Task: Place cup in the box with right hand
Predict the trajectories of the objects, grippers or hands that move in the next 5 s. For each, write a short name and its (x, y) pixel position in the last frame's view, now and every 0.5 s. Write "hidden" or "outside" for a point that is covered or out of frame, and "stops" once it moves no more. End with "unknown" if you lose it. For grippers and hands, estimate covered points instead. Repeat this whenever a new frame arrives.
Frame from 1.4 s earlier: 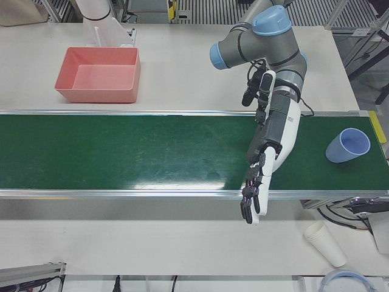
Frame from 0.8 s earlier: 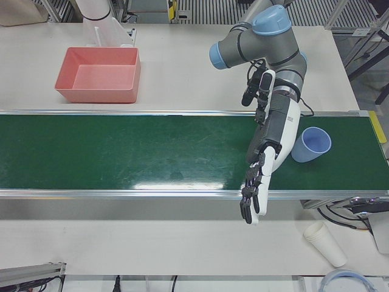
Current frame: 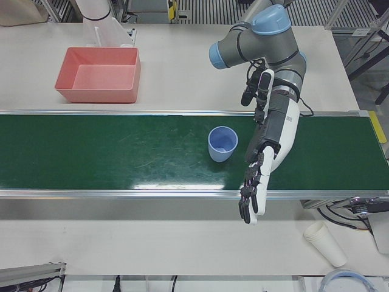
blue plastic cup: (222, 144) (174, 143) (125, 143) (79, 143) (36, 143) (12, 142) hidden hidden hidden hidden hidden

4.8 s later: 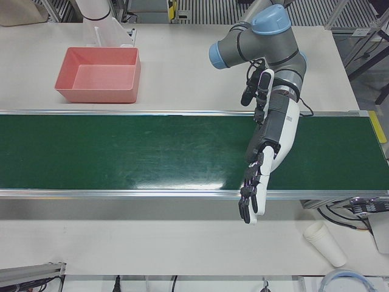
blue plastic cup: hidden hidden hidden hidden hidden hidden (38, 33) (58, 46) (80, 61) (92, 70) (86, 70)

